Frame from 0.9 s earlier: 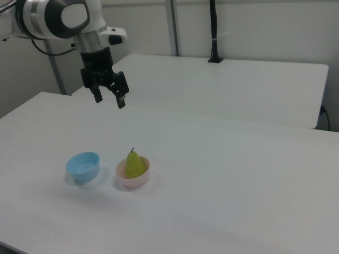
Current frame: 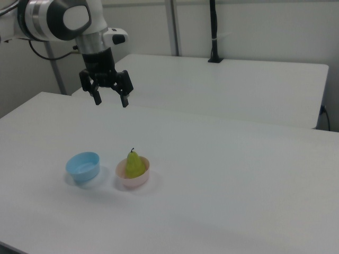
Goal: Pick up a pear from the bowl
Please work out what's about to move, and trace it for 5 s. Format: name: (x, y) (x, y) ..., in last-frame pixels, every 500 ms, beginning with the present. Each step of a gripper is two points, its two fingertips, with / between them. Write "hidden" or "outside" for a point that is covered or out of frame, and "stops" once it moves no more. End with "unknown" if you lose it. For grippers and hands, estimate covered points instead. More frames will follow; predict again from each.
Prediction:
green pear: (135, 166) (135, 166) (135, 166) (135, 166) (135, 166) (135, 166) (129, 149) (134, 144) (157, 157) (180, 171) (195, 180)
gripper: (126, 105)/(101, 104) (137, 123)/(111, 124) (142, 148)/(117, 149) (146, 161)/(122, 163) (147, 166)/(125, 168) (144, 168)/(127, 169) (138, 156)/(120, 157) (137, 140)/(120, 140) (163, 151)/(146, 149) (197, 175)/(181, 172) (204, 184)/(186, 181)

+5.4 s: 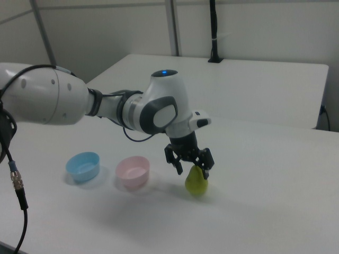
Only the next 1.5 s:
gripper: (207, 178)/(183, 174) (162, 138)/(140, 136) (132, 118)/(111, 116) (121, 109)/(99, 105)

